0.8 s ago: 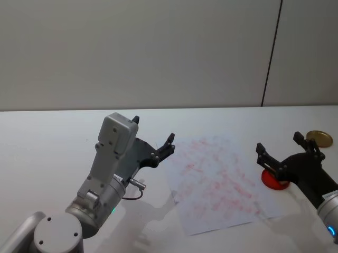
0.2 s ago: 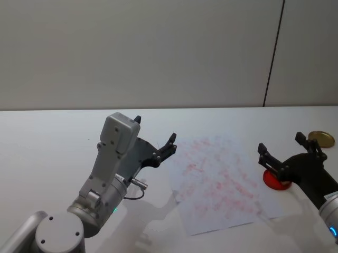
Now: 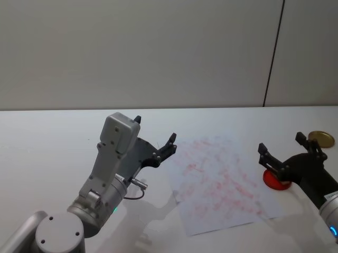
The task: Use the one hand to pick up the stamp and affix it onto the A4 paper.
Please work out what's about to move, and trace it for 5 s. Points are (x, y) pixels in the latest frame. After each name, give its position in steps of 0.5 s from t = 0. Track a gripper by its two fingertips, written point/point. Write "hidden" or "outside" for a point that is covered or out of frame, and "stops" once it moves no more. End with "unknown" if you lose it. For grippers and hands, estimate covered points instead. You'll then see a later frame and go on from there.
wooden block stamp: (281, 173) (281, 173) (281, 173) (281, 173) (281, 173) (279, 172) (270, 166) (243, 172) (227, 188) (214, 202) (212, 207)
robot's right gripper: (256, 153)/(289, 142) (258, 161)/(290, 150) (263, 170)/(292, 160) (262, 179)/(291, 169) (265, 181)/(284, 174) (272, 178)/(279, 175) (262, 173)/(268, 170) (237, 181)/(243, 177) (215, 200)/(221, 195) (209, 213)/(214, 208) (207, 218)/(212, 213)

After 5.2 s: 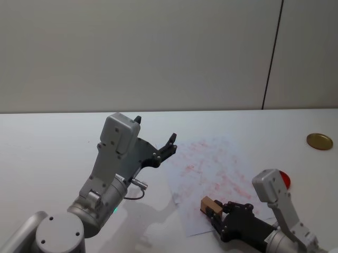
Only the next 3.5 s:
wooden block stamp: (211, 208) (215, 201) (240, 164) (268, 154) (280, 158) (281, 165) (281, 168) (281, 168)
robot's right gripper: (207, 218)/(212, 214) (211, 208)/(217, 203) (234, 172)/(240, 169) (265, 161)/(271, 158) (275, 166)/(281, 163) (274, 173)/(280, 170) (271, 177)/(281, 172) (265, 170)/(288, 160)

